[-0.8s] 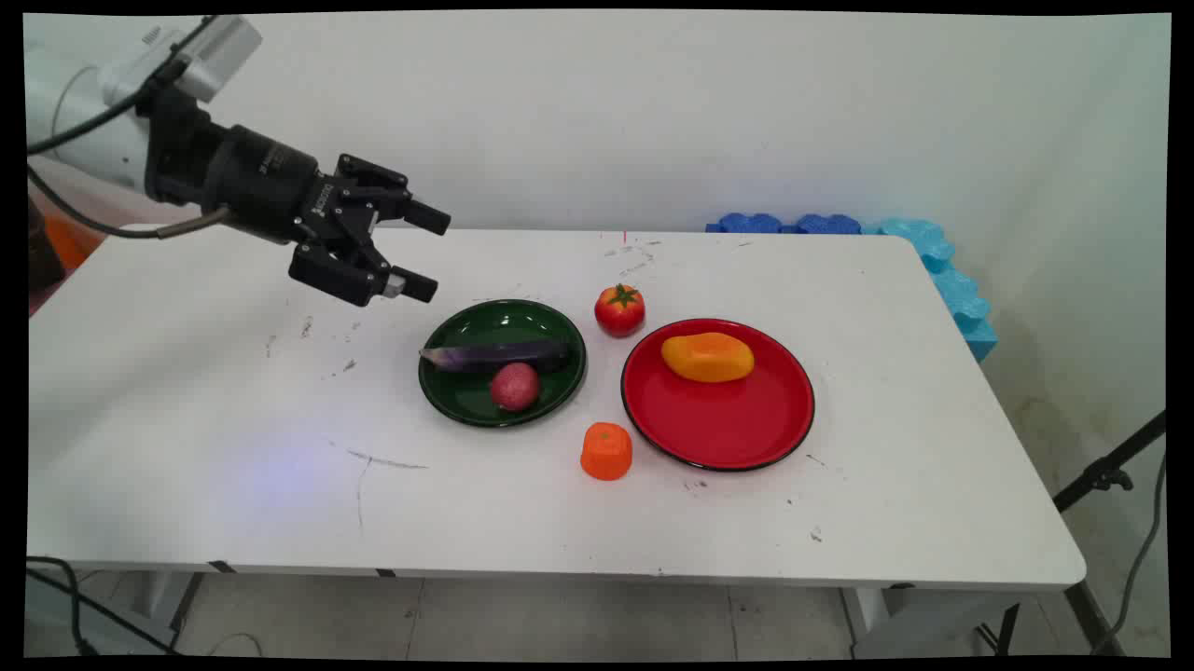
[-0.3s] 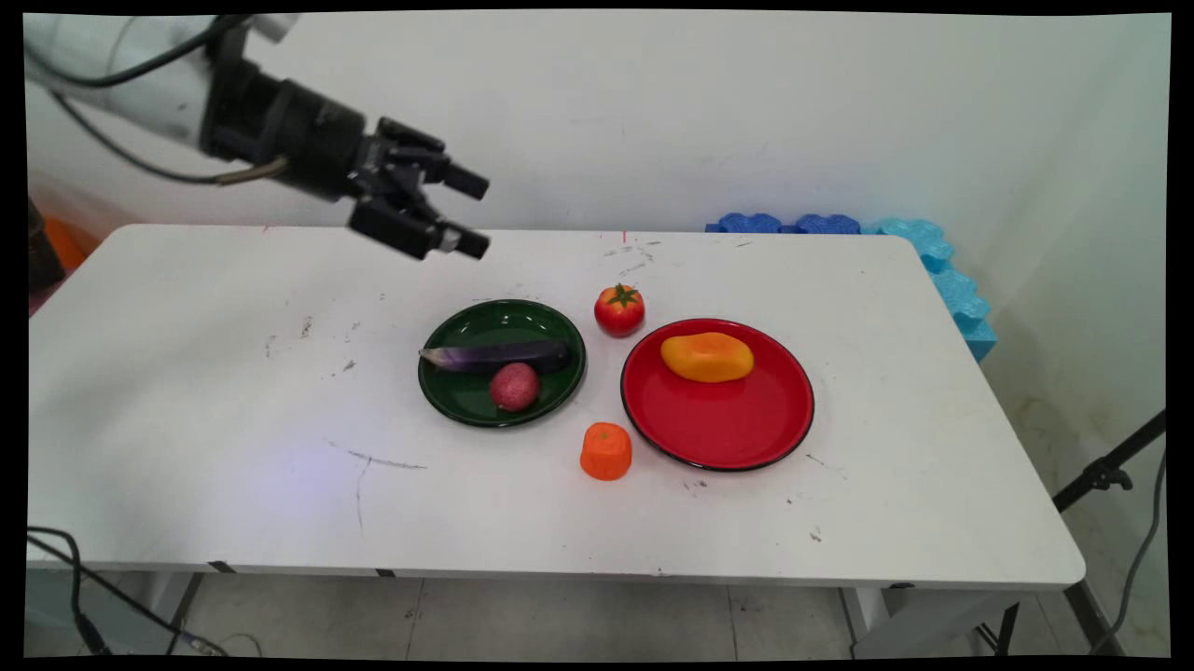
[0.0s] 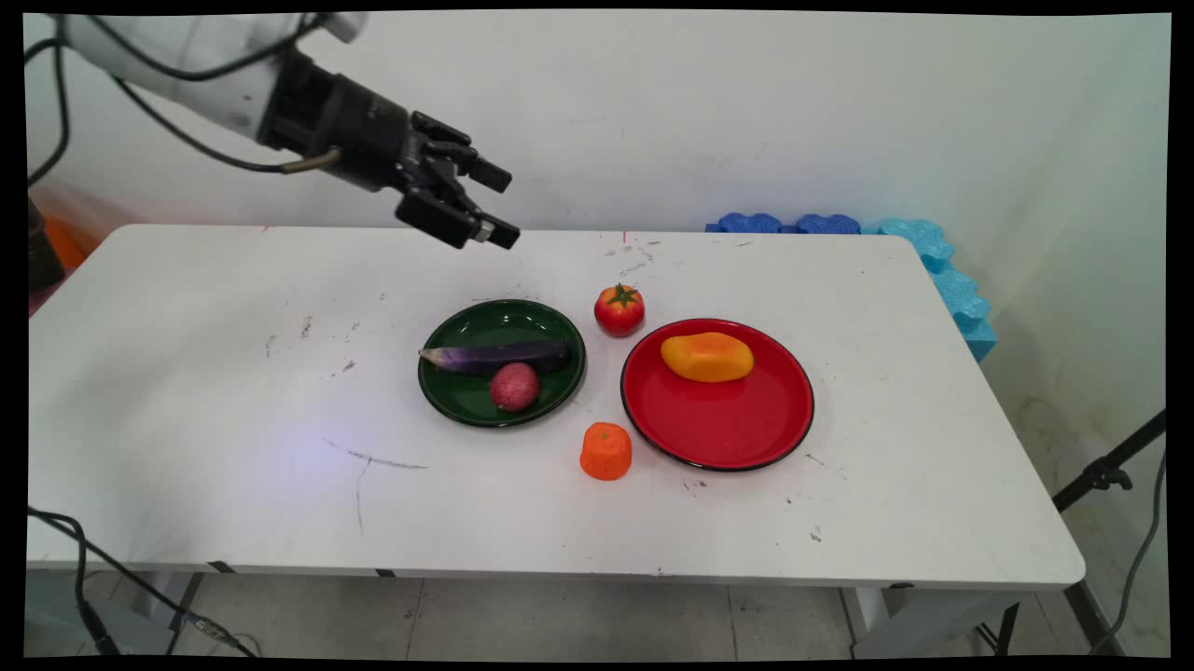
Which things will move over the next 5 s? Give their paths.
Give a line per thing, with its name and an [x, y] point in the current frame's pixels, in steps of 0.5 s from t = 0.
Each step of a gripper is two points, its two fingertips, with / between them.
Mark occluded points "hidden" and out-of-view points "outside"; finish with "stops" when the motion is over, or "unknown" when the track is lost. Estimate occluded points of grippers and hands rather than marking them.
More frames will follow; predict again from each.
purple eggplant: [498, 356] [498, 356] [498, 356] [498, 356] [498, 356] [504, 347] [513, 328] [549, 301] [576, 319] [578, 404] [573, 474]
black robot gripper: [515, 239]/[507, 183] [508, 295]/[504, 239] [468, 355]/[485, 298] [454, 375]/[475, 323] [465, 379]/[484, 339] [475, 366]/[490, 334] [485, 339]/[496, 313] [518, 317]/[531, 291] [540, 339]/[555, 310] [540, 425]/[556, 393] [535, 493]/[555, 462]

